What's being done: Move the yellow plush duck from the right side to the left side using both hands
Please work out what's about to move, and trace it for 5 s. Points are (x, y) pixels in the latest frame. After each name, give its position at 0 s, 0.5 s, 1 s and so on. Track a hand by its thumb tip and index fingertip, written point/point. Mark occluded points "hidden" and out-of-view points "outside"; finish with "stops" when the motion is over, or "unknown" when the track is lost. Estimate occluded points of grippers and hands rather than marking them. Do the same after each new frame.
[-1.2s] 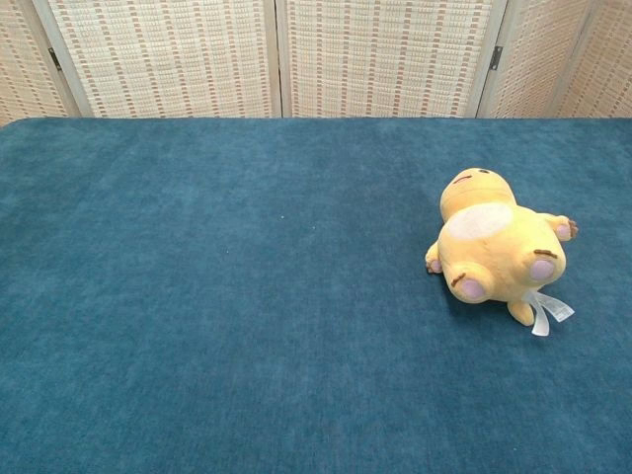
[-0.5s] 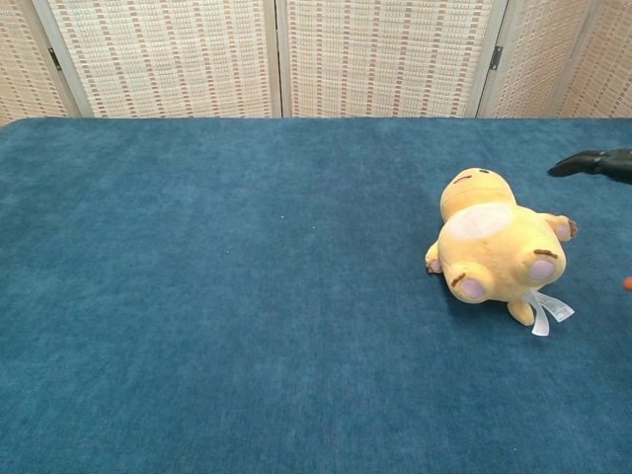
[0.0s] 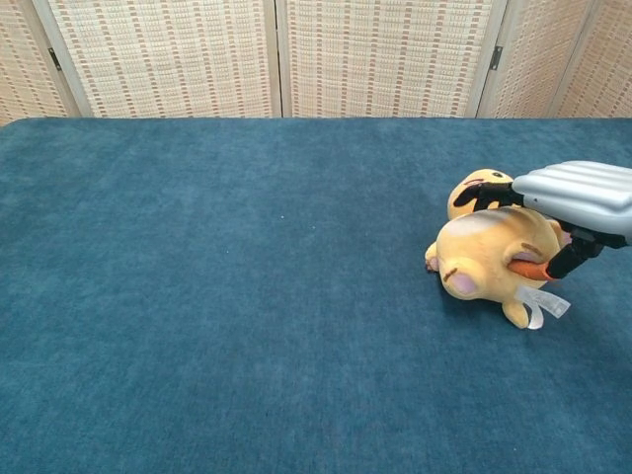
yellow plush duck: (496, 246) (376, 227) (244, 294) (249, 304) (249, 304) (253, 307) (239, 296) (142, 267) (16, 269) (11, 300) (17, 301)
right robot hand: (510, 266)/(455, 204) (386, 244)/(340, 191) (244, 316)/(196, 274) (294, 345)/(191, 214) outside outside outside outside outside outside outside
left robot hand: outside outside outside outside (0, 291)/(8, 186) (137, 342)/(210, 240) (227, 344)/(289, 257) (128, 301)/(176, 232) outside (0, 331)/(17, 262) (0, 315)/(9, 216)

